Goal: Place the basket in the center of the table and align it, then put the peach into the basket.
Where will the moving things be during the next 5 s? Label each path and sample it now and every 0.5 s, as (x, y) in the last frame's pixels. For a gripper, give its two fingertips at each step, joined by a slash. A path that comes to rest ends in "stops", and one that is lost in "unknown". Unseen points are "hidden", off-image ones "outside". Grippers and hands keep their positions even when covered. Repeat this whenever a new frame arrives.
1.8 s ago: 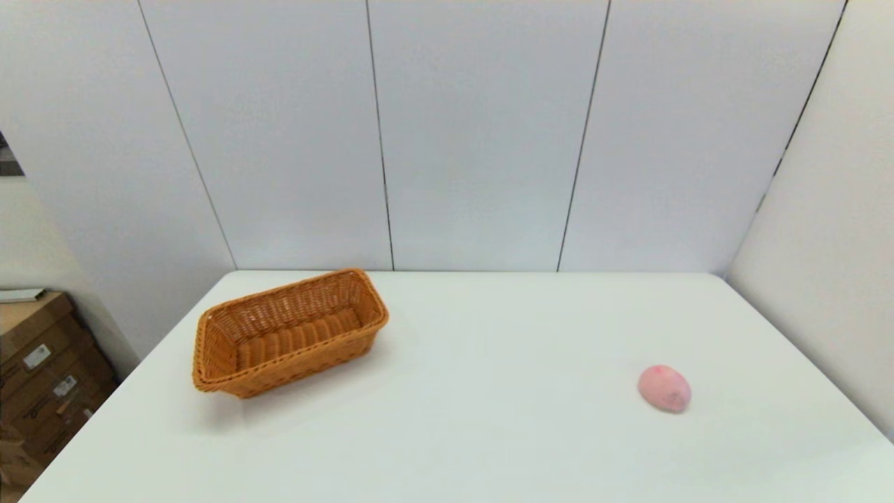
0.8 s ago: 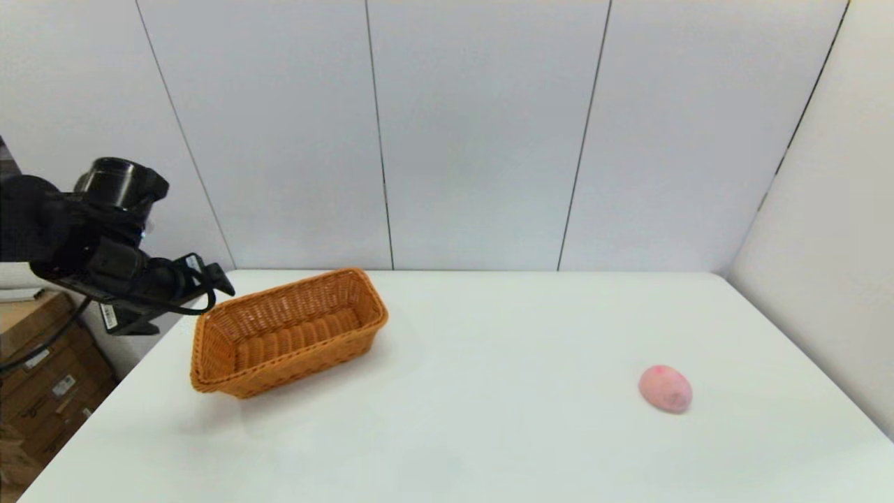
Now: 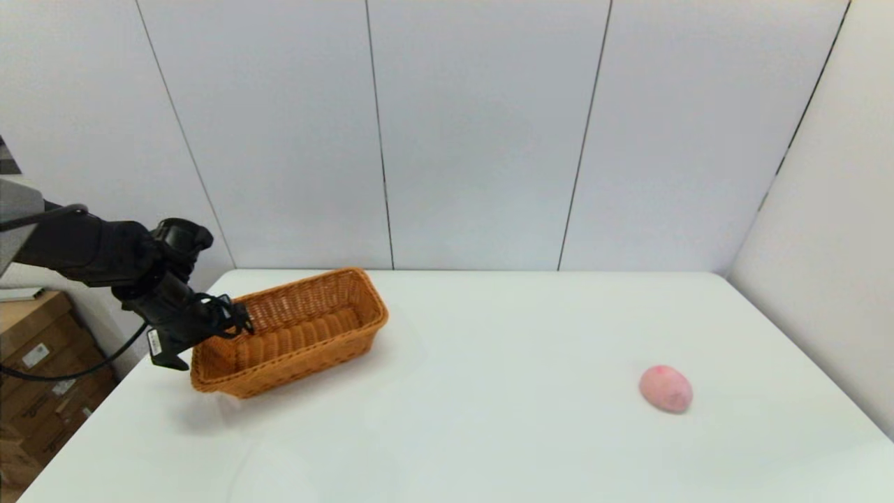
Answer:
brown wicker basket: (291, 334) (291, 334) (293, 332) (299, 328) (323, 324) (397, 320) (467, 329) (479, 355) (486, 365) stops
left gripper: (254, 333)/(189, 367) (246, 347)/(199, 367) (243, 352)/(204, 363) (247, 340)/(202, 350) (268, 327)/(218, 336) (336, 316)/(288, 323) (400, 322)/(363, 326) (416, 344)/(381, 347) (423, 335)/(384, 351) (367, 345)/(323, 373) (244, 400)/(198, 425)

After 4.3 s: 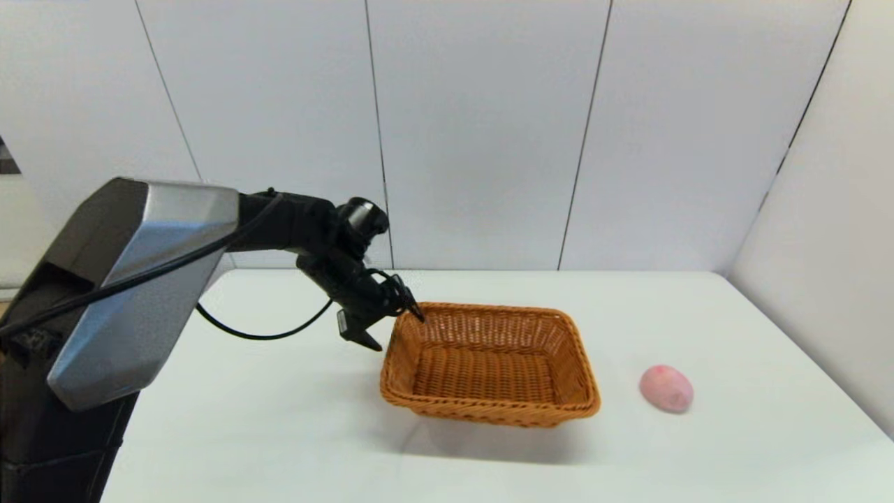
left gripper: (425, 320)/(381, 349) (302, 374)/(256, 401) (179, 429)/(131, 453) (64, 479)/(14, 502) outside outside outside outside outside outside outside
right gripper: outside outside outside outside outside outside outside (684, 355)/(754, 352) (661, 357)/(728, 356) (635, 368)/(698, 371) (644, 380)/(692, 383)

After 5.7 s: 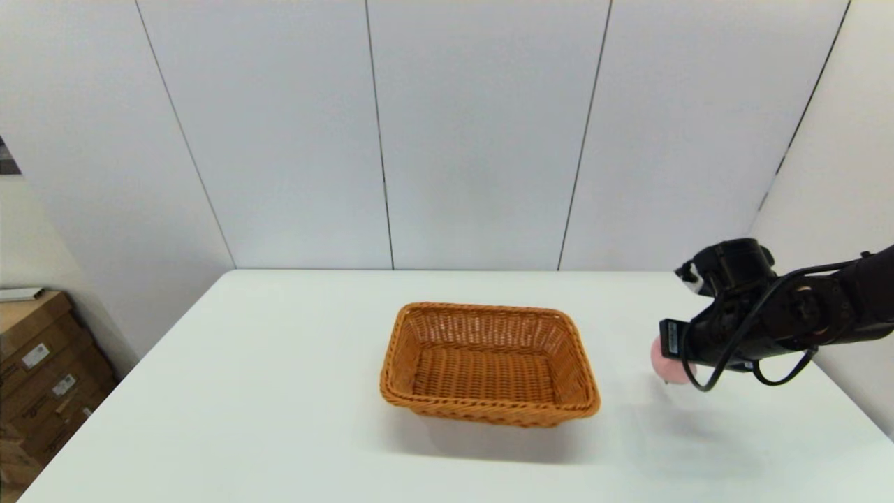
pink peach: (676, 359) (616, 319) (552, 324) (526, 356) (525, 373) stops
right gripper: (662, 351)/(700, 355) (603, 313)/(642, 315) (537, 320)/(576, 321) (501, 334)/(554, 334) (523, 313)/(587, 314) (639, 282)/(699, 295) (729, 273)/(790, 293) (755, 281)/(835, 301) (786, 311)/(879, 332) (869, 415)/(893, 447) outside

